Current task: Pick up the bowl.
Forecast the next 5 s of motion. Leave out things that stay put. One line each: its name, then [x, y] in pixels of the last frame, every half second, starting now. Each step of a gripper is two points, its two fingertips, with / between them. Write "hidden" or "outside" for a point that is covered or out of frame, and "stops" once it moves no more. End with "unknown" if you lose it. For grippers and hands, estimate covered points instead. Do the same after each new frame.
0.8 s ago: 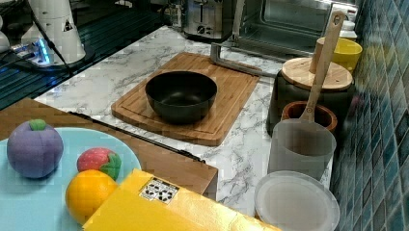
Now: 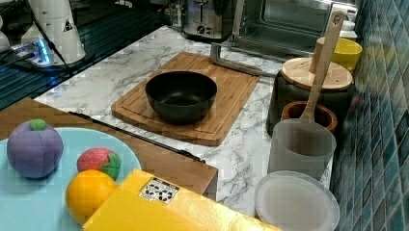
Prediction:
black bowl: [181, 97] [181, 97] [181, 97] [181, 97] [181, 97] [181, 97] [181, 97] [183, 94] [185, 88] [190, 77] [208, 41]
robot gripper: [194, 4]/[219, 17] [176, 35]/[208, 31] [164, 48]/[192, 44] [152, 62]/[177, 57] [143, 75]/[166, 69] [140, 86]/[163, 80] [136, 98]/[160, 92] [139, 100]/[158, 95] [146, 96]/[157, 92] [156, 84]/[159, 82] [175, 43]/[178, 42]

